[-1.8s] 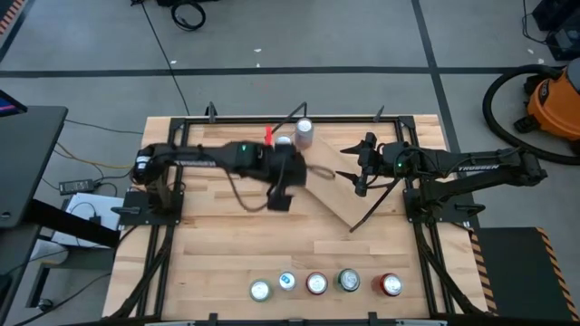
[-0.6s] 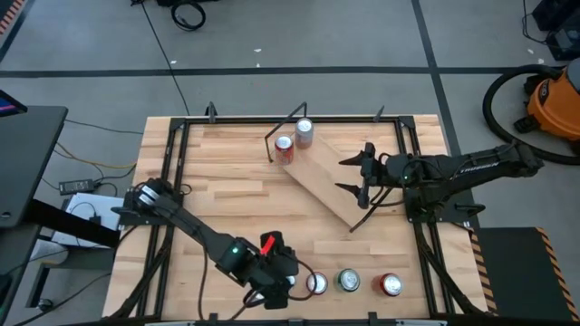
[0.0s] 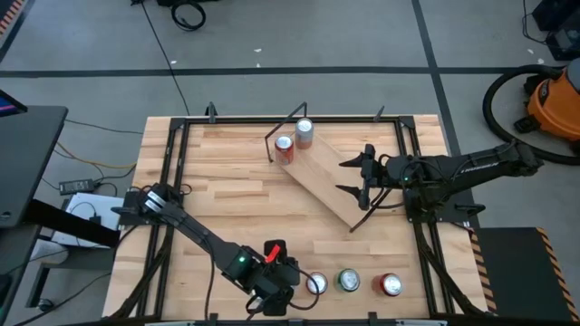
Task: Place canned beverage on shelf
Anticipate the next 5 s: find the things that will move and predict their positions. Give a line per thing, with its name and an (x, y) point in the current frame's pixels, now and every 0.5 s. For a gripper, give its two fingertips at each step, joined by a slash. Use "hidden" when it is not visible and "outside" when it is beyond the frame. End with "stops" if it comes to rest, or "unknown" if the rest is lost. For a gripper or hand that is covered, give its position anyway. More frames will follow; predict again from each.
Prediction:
robot's left gripper: (291, 263)/(291, 292) (291, 262)/(291, 289) (289, 260)/(289, 277) (294, 229)/(293, 247) (305, 192)/(303, 209) (309, 160)/(308, 176) (314, 134)/(317, 149) (319, 132)/(322, 147) (318, 133)/(320, 148) stops

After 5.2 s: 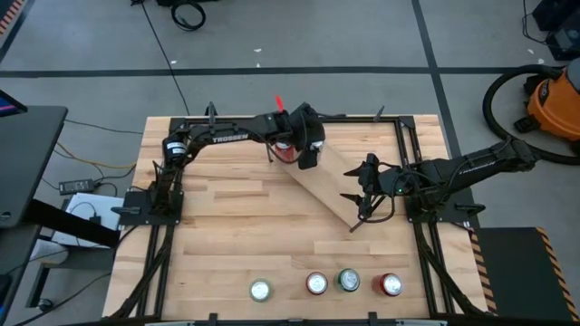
robot's left gripper: (316, 134)/(318, 152) (316, 131)/(318, 149) (317, 126)/(319, 145) (317, 127)/(319, 146) (312, 127)/(315, 145) (308, 124)/(312, 142) (306, 128)/(309, 147) (308, 140)/(308, 159) (308, 203)/(312, 224) (294, 265)/(296, 288) (257, 270)/(263, 292)

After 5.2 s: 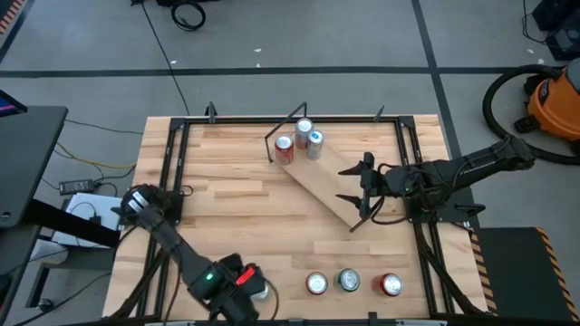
robot's left gripper: (248, 284)/(253, 306) (243, 282)/(251, 304) (255, 274)/(265, 300) (261, 271)/(267, 295) (267, 259)/(270, 280) (280, 225)/(280, 246) (294, 184)/(294, 204) (296, 151)/(303, 168) (296, 155)/(305, 171) stops

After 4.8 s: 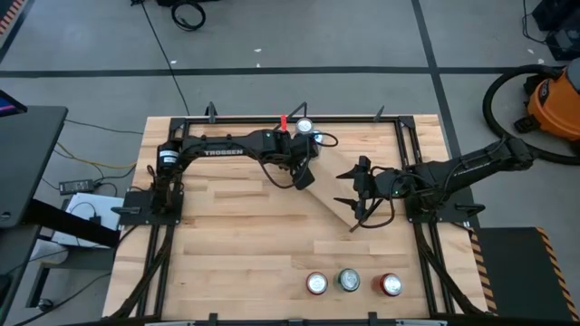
robot's left gripper: (294, 154)/(305, 171) (297, 155)/(308, 172) (300, 154)/(310, 171) (303, 156)/(313, 172) (303, 156)/(313, 174) (303, 151)/(314, 171) (309, 137)/(320, 159) (312, 127)/(326, 144) (310, 125)/(325, 140) (310, 128)/(326, 142) (312, 131)/(327, 146)

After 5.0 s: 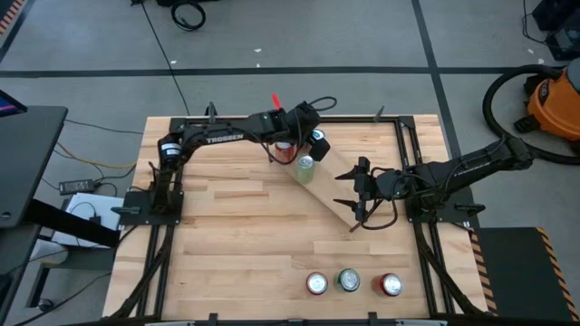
robot's left gripper: (312, 131)/(327, 146) (315, 136)/(329, 152) (316, 141)/(330, 158) (317, 142)/(330, 160) (320, 147)/(330, 170) (319, 202)/(323, 229) (317, 243)/(320, 274) (305, 246)/(302, 274) (290, 249)/(290, 271) stops
robot's right gripper: (333, 200)/(335, 179) (333, 200)/(335, 179) (333, 200)/(335, 179) (333, 199)/(335, 179) (346, 200)/(347, 178) (353, 206)/(353, 184) (353, 211)/(352, 189) (347, 255)/(345, 231) (370, 294)/(367, 269) (388, 296)/(389, 271) (388, 300)/(392, 272)

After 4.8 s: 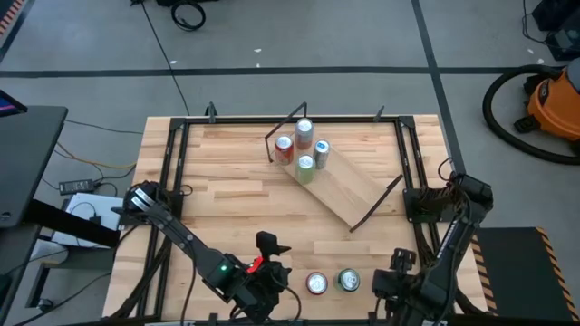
orange-red can: hidden hidden hidden (388, 264) (383, 245) (369, 224) (355, 203) (345, 180) (333, 167) (340, 167) (341, 165)
robot's left gripper: (291, 247)/(291, 268) (292, 250)/(293, 271) (292, 250)/(293, 271) (292, 250)/(293, 271) (292, 250)/(293, 271) (293, 248)/(293, 270) (293, 240)/(294, 261) (291, 229)/(293, 249) (289, 221)/(291, 240) (283, 219)/(284, 237) (289, 226)/(286, 244)
robot's right gripper: (389, 297)/(392, 270) (387, 298)/(392, 273) (387, 295)/(390, 275) (389, 284)/(394, 262) (391, 259)/(396, 237) (372, 238)/(377, 217) (360, 217)/(366, 197) (352, 189)/(355, 168) (342, 177)/(341, 158) (346, 176)/(343, 159) (349, 174)/(347, 157)

